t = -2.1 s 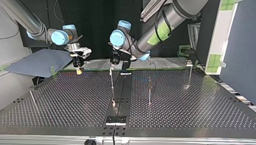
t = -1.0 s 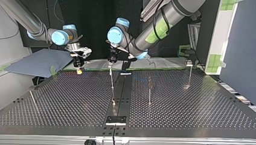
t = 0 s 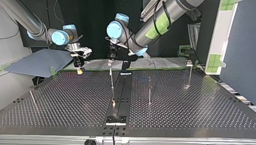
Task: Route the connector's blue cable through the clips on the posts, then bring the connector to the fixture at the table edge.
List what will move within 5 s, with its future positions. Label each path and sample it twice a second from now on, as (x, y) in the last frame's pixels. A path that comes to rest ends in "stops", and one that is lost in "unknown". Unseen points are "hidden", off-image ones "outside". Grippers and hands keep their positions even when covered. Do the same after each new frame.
blue cable with connector: (138, 79) (138, 79) (138, 79) (138, 79) (138, 79) (138, 79) (138, 79) (138, 79) (135, 78) (132, 77) (125, 74)
robot's left gripper: (111, 63) (114, 62) (117, 60) (120, 56) (126, 50) (131, 43) (140, 37) (146, 30) (152, 28) stops
robot's right gripper: (81, 71) (81, 71) (81, 70) (82, 70) (82, 70) (82, 70) (82, 70) (81, 70) (78, 72) (69, 76) (50, 81)

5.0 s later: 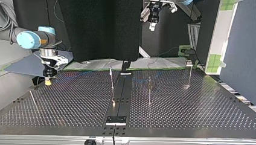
blue cable with connector: (125, 74) (122, 73) stops
robot's right gripper: (50, 81) (37, 79) (29, 81) (33, 84) (36, 84) (33, 84) (34, 85) stops

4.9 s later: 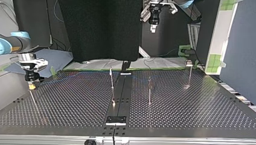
blue cable with connector: (120, 72) (120, 72) (120, 72) (120, 72) (120, 72) (120, 72) (120, 72) (120, 72) (120, 72) (123, 74) (138, 80)
robot's right gripper: (35, 86) (34, 86) (34, 87) (34, 87) (35, 87) (34, 86) (33, 86) (31, 86) (30, 86) (27, 85) (27, 84)

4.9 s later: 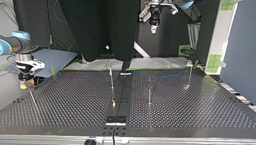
robot's right gripper: (27, 84) (26, 83) (27, 80) (39, 77) (57, 74) (67, 74) (77, 71) (86, 66) stops

